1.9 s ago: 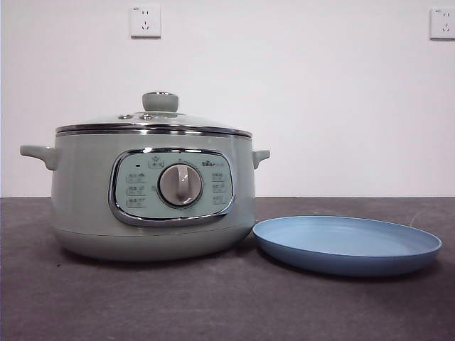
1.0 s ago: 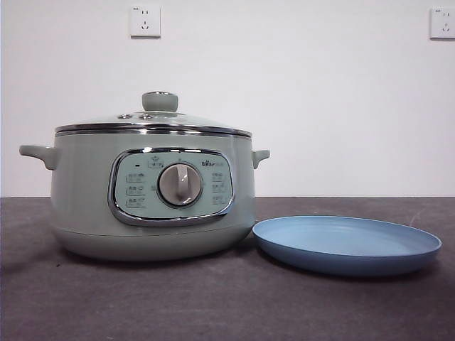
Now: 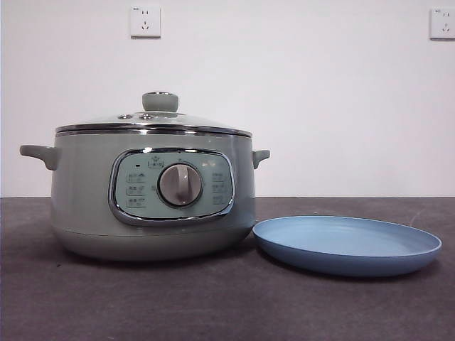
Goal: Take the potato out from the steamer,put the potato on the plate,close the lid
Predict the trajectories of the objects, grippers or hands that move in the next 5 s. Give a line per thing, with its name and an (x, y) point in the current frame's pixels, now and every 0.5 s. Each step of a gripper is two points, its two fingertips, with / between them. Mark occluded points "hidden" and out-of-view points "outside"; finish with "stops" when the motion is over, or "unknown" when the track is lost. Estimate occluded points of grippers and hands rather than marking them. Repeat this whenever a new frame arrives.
glass lid with knob: (154, 119) (154, 119) (154, 119) (154, 119) (154, 119) (154, 119) (154, 119) (151, 105) hidden hidden hidden
left gripper: outside outside outside (112, 20)/(146, 0) (123, 59)/(164, 42) (135, 103)/(180, 92) (143, 110)/(177, 104) (138, 91)/(171, 86) outside outside outside

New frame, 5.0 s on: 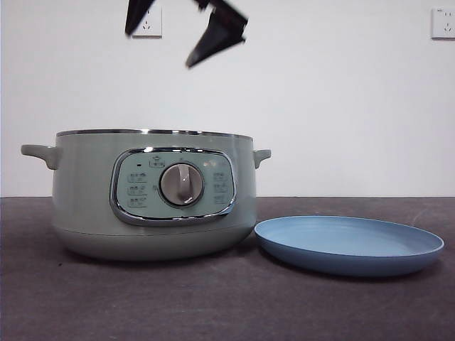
glass lid with knob: hidden hidden hidden hidden hidden hidden hidden hidden hidden (162, 16) (167, 73)
brown potato: hidden hidden hidden hidden hidden (388, 82) (370, 208) (365, 228) (390, 232) stops
right gripper: (128, 35)/(188, 67) (113, 140)/(171, 149) (122, 188)/(171, 193) outside outside (340, 99)/(380, 80) (325, 208)/(365, 200) (315, 224)/(360, 220) (306, 118)/(363, 129) outside outside

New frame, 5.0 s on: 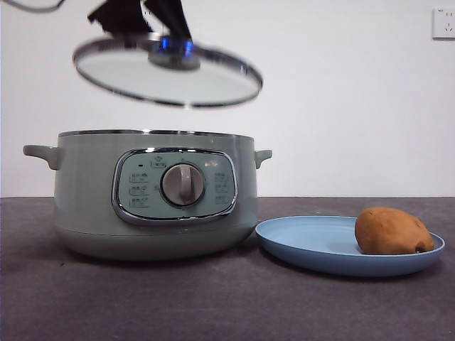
glass lid with knob: (168, 71) (158, 117) (155, 119) stops
left gripper: (159, 41)/(191, 41) (149, 106)/(181, 102) (145, 108)/(178, 104) (144, 109)/(176, 104) (148, 88)/(181, 79) outside outside outside outside outside outside

